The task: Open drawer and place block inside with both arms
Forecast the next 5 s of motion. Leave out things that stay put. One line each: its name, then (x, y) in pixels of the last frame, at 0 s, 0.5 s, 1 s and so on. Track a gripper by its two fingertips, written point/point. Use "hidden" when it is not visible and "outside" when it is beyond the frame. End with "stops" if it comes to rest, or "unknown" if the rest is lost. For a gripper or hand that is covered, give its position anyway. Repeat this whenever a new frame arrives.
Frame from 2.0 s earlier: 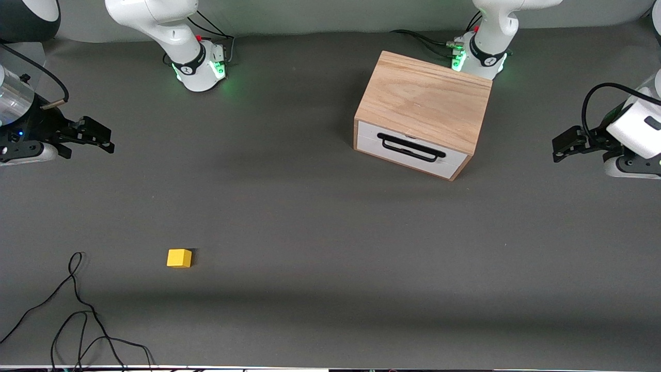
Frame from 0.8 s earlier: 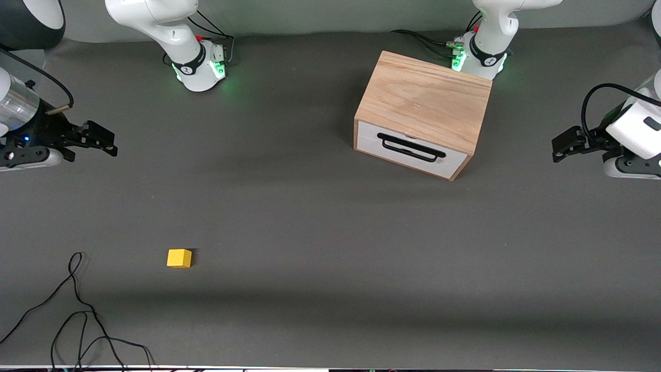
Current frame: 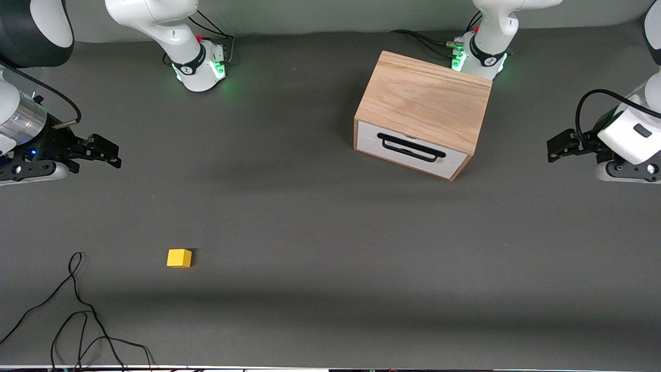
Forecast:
white-fronted drawer with black handle: (414, 137) (414, 137) (414, 137) (414, 137) (414, 137) (414, 137) (414, 137) (414, 137) (413, 139) (411, 144) (409, 151)
robot's left gripper: (551, 158)/(596, 160) (528, 163)/(569, 155) (484, 168)/(515, 146) (451, 177)/(473, 149) (414, 180)/(430, 152) (407, 174)/(422, 148) (406, 171)/(421, 146) (404, 174)/(419, 150) (404, 178)/(417, 155) (408, 175)/(411, 170) (406, 182)/(407, 178)
robot's right gripper: (80, 170)/(118, 165) (82, 181)/(119, 177) (90, 189)/(127, 185) (97, 188)/(133, 184) (106, 187)/(142, 182) (102, 188)/(138, 183) (96, 196)/(133, 191) (98, 197)/(134, 193) stops

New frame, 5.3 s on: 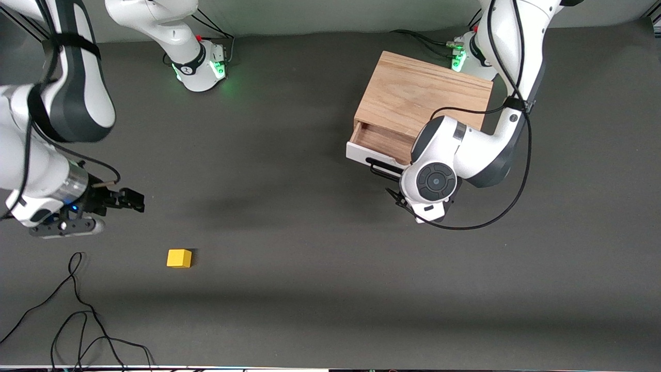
yellow block: (180, 258) (180, 258) (180, 258) (180, 258) (180, 258) (180, 258) (180, 258) (182, 258) (207, 241) (295, 200) (361, 168)
white-fronted drawer with black handle: (407, 155) (404, 167) stops
robot's left gripper: (405, 187)/(406, 183) (402, 197)/(404, 193) (407, 229)/(421, 204) (452, 197)/(480, 171) (534, 177)/(576, 167) (556, 175)/(600, 173) (542, 169)/(585, 167) (544, 164)/(587, 164) (542, 152)/(586, 154) stops
robot's right gripper: (108, 214)/(143, 210) (123, 237)/(157, 234) (127, 240)/(160, 237) (134, 245)/(166, 242) (148, 257)/(178, 254) (154, 260)/(183, 258) (167, 262)/(192, 261) (176, 264)/(191, 263) (195, 248)/(213, 249) (283, 202)/(303, 207) (366, 166)/(385, 169)

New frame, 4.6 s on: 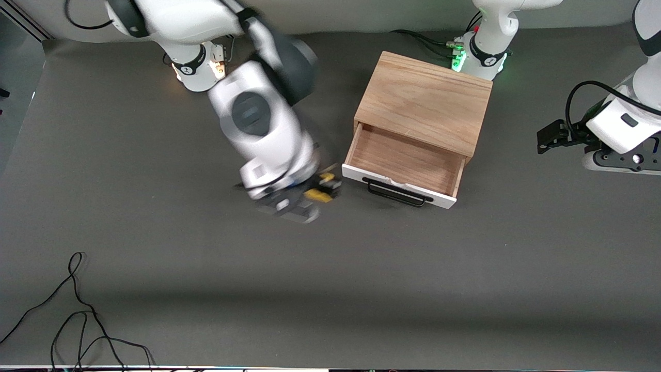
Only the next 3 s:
yellow block: (322, 188) (375, 161) (393, 152) (391, 163) stops
robot's right gripper: (312, 189)/(332, 194) (372, 161)/(390, 164) (382, 156)/(400, 160) (382, 162)/(399, 166) (376, 160)/(405, 166) (370, 166)/(402, 173) (240, 201)/(274, 210)

